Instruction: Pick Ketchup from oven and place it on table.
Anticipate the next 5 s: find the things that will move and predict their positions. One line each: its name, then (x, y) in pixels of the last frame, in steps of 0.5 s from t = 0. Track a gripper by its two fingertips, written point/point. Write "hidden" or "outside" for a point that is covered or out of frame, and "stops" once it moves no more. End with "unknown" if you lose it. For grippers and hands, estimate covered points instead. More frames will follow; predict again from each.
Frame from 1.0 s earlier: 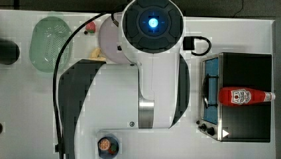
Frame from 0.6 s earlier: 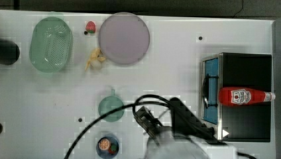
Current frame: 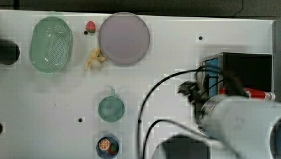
red ketchup bottle: (245, 96) (245, 96) (245, 96) (248, 97) (248, 96) (232, 90) (182, 84) (150, 93) stops
gripper: (205, 120)/(190, 93) (244, 113)/(237, 88) (242, 105)/(235, 82) (247, 110)/(244, 88) (251, 107)/(251, 93) (236, 100)/(233, 84) (173, 83)/(165, 66) (152, 96)/(148, 83) (155, 104)/(152, 93) (150, 100)/(147, 88) (150, 96)/(145, 78)

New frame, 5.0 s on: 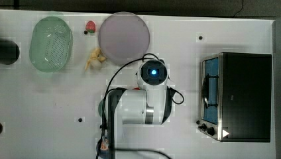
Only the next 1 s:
gripper: (151, 97)/(145, 78) (154, 79)/(147, 51) (166, 92)/(157, 59)

